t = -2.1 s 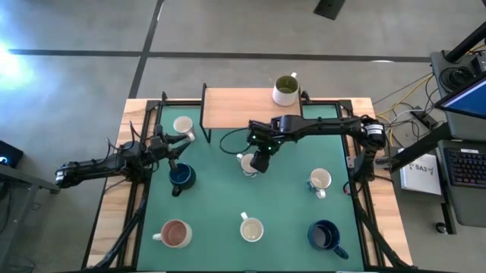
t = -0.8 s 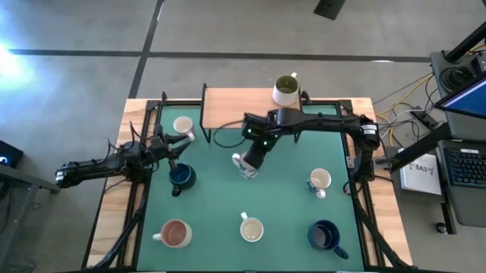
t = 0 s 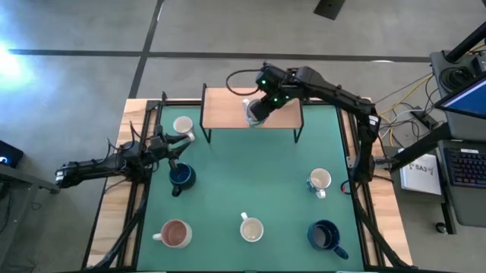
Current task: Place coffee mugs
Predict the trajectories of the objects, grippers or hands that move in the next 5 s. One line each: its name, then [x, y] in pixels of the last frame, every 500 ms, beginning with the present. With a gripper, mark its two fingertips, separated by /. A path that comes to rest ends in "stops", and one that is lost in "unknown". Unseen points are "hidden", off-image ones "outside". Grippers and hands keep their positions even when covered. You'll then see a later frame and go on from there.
robot's right gripper: [265, 105]/[265, 105] [269, 98]/[269, 98] [267, 101]/[267, 100] [265, 98]/[268, 95] [263, 106]/[265, 103] [260, 113]/[263, 109] [258, 115]/[260, 111] [257, 114]/[259, 109] [260, 111]/[261, 106] [261, 111]/[262, 109] [263, 108]/[263, 108]

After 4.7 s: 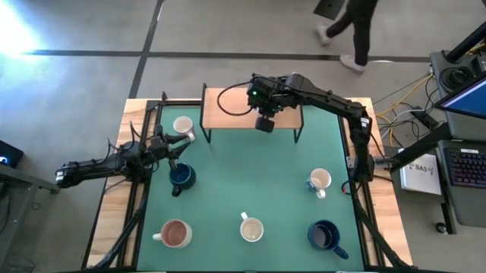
white mug with blue pattern: [260, 105] hidden [262, 95] [261, 91] [261, 89] stops
robot's right gripper: [263, 109]/[263, 108] [264, 105]/[264, 105] [261, 100]/[261, 100] [261, 94]/[261, 94] [261, 92]/[261, 91] [261, 91]/[261, 91] [260, 90]/[260, 90] [260, 91]/[261, 90] [262, 91]/[262, 88] [265, 92]/[266, 89] [264, 88]/[265, 85]

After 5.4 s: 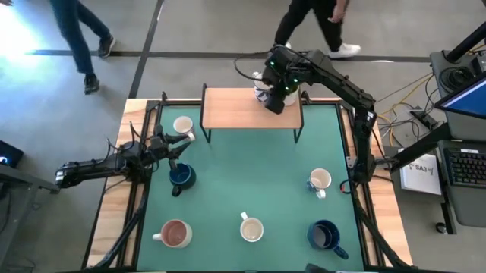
robot's left gripper: [188, 136]/[190, 142] [188, 136]/[190, 142] [188, 136]/[190, 141] [179, 128]/[181, 133] [186, 127]/[188, 131] [182, 125]/[186, 129] [186, 126]/[190, 129] [186, 128]/[190, 131] [180, 152]/[184, 155] [176, 162]/[180, 165] [172, 164]/[176, 167]
robot's right gripper: [272, 97]/[273, 95] [279, 108]/[280, 105] [283, 116]/[284, 113] [291, 119]/[292, 116] [302, 128]/[304, 126] [296, 131]/[297, 129] [294, 132]/[295, 130] [296, 134]/[297, 131] [297, 135]/[298, 132] stops

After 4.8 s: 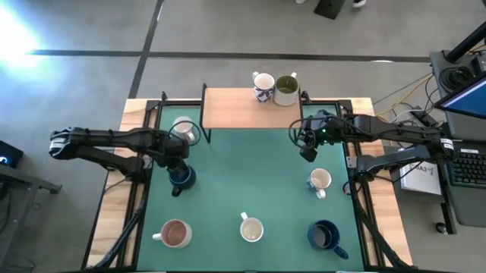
black mug with blue interior: [182, 178] [186, 179] [196, 178] [209, 173] [213, 162] [215, 161] [218, 160] [220, 159] stops
robot's left gripper: [173, 163]/[177, 167] [176, 166]/[179, 168] [191, 168]/[191, 168] [210, 158]/[210, 158] [216, 148]/[216, 148] [221, 148]/[221, 148] [224, 143]/[223, 147] [211, 144]/[213, 149] [209, 145]/[211, 150] [211, 147]/[214, 151] [215, 147]/[218, 151]

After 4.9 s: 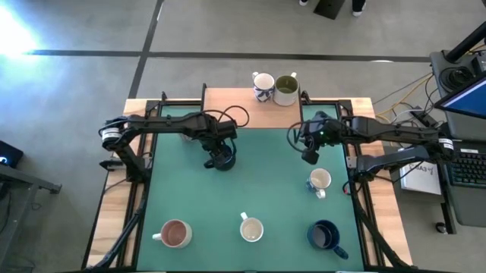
black mug with blue interior: [222, 158] [222, 162] [222, 163] [222, 163] [223, 163] [224, 163] [225, 163] [223, 165] [223, 160] [224, 147] [224, 132]
robot's left gripper: [215, 147]/[218, 151] [213, 149]/[214, 151] [220, 150]/[220, 150] [220, 149]/[221, 150] [219, 151]/[219, 153] [221, 149]/[222, 153] [219, 151]/[221, 154] [220, 153]/[221, 153] [223, 145]/[223, 145] [225, 131]/[225, 131] [224, 115]/[224, 116]

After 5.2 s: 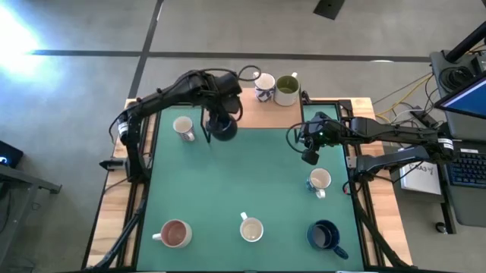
black mug with blue interior: [223, 127] [219, 108] [217, 103] [217, 98] [218, 97] [218, 97] [218, 97] [218, 97] [218, 94] [218, 91] [218, 90]
robot's left gripper: [223, 109]/[223, 110] [220, 93]/[220, 94] [216, 87]/[216, 87] [216, 83]/[216, 85] [218, 77]/[218, 82] [219, 86]/[219, 91] [220, 95]/[220, 100] [217, 98]/[217, 104] [217, 101]/[217, 102] [215, 97]/[215, 98] [215, 98]/[214, 99]

